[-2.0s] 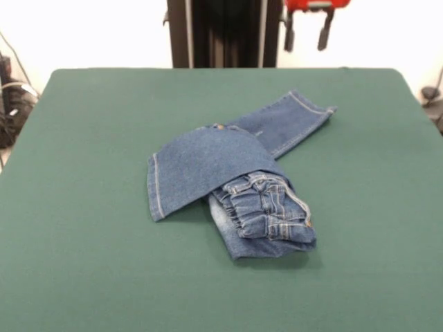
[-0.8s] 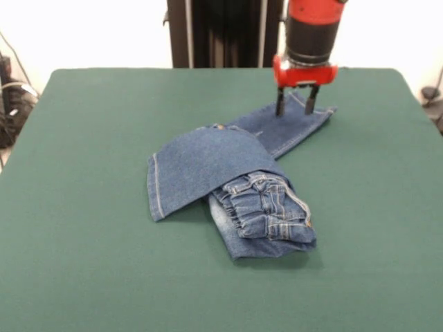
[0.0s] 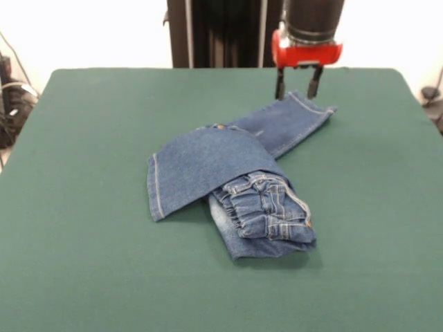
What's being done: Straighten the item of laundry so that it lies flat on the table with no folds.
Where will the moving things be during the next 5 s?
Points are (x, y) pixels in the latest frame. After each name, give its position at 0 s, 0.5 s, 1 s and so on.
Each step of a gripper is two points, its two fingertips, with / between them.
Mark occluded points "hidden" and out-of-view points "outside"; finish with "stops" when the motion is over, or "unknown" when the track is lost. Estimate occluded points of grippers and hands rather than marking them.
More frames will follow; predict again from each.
gripper: (311, 97)/(288, 98) (317, 87)/(291, 88) (302, 95)/(275, 96) (271, 99)/(244, 100) (255, 106)/(228, 108) (265, 121)/(240, 124) (279, 130)/(254, 134) (270, 123)/(244, 128) (262, 116)/(235, 121) (257, 129)/(229, 134) (249, 141)/(222, 147)

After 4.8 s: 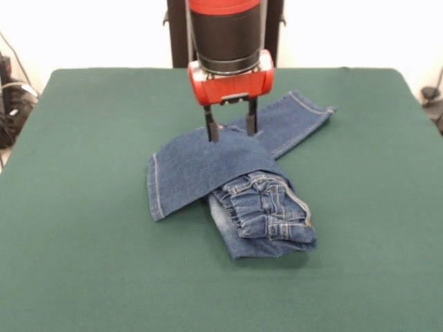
blue denim jeans: (242, 174) (242, 174) (240, 174) (237, 175) (237, 175) (240, 171) (242, 166) (247, 159) (254, 150) (258, 142) (262, 135)
gripper: (246, 144)/(218, 149) (221, 148)/(194, 152) (219, 154)/(193, 159) (206, 159)/(206, 159) (208, 155)/(208, 155) (217, 108)/(217, 108) (248, 78)/(248, 78) (282, 63)/(282, 63) (298, 52)/(298, 52) (304, 37)/(304, 37) (315, 20)/(315, 20)

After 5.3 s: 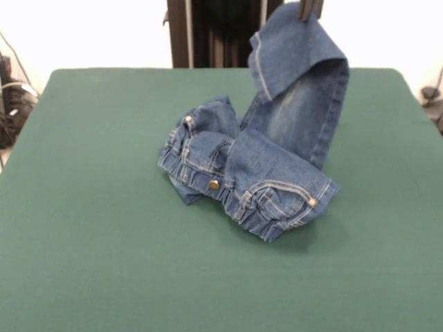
blue denim jeans: (266, 131) (276, 124) (280, 120) (289, 118) (298, 119) (307, 120) (312, 118) (306, 119) stops
gripper: (316, 20)/(316, 20) (329, 2)/(329, 2) outside outside outside outside outside outside outside outside outside

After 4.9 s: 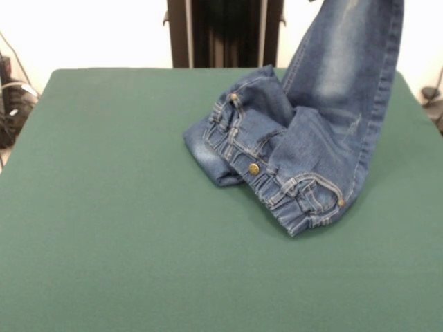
blue denim jeans: (306, 116) (301, 130) (299, 140) (299, 145) stops
gripper: outside outside outside outside outside outside (329, 9)/(300, 4) (332, 38)/(302, 33) (322, 67)/(291, 62) (268, 93)/(238, 86) (234, 128)/(204, 119)

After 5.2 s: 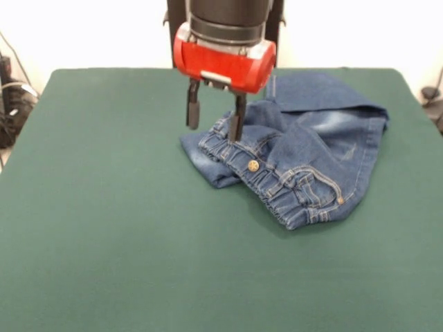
gripper: (233, 141)/(202, 131) (245, 172)/(212, 162) (264, 172)/(231, 162) (296, 170)/(262, 161) (317, 179)/(282, 170) (323, 202)/(290, 194) (321, 211)/(289, 203) (319, 207)/(288, 200) (318, 205)/(289, 199) (318, 202)/(289, 195) (320, 205)/(292, 199)

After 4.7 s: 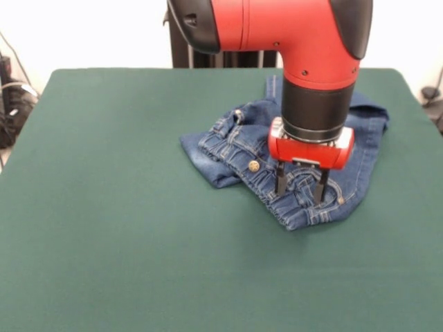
blue denim jeans: (299, 145) (300, 147) (300, 147) (299, 147) (298, 149) (297, 151) (298, 150) (299, 152) (302, 159) (302, 169) (303, 179)
gripper: (318, 202)/(290, 196) (321, 207)/(292, 202) (311, 209)/(311, 209) (310, 208)/(310, 208) (303, 214)/(303, 214) (295, 217)/(295, 217) (300, 214)/(300, 214) (312, 217)/(312, 217) (327, 233)/(327, 233) (337, 250)/(337, 250) (367, 260)/(367, 260)

